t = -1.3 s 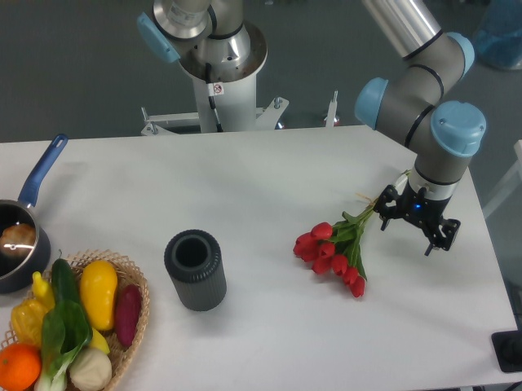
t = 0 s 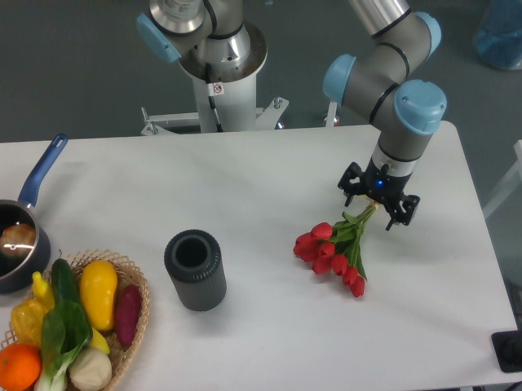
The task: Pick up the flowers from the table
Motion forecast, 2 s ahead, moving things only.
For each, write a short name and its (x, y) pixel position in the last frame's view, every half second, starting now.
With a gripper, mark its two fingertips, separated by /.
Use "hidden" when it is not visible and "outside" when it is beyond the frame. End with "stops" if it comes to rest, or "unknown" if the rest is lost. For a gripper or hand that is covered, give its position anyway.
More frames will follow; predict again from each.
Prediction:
bouquet of red tulips: (345, 240) (343, 241) (345, 245) (357, 254) (381, 260)
black two-finger gripper: (347, 204)/(388, 229) (329, 214)/(369, 237) (332, 223)/(362, 241) (360, 231)/(374, 239) (385, 233)/(400, 241)

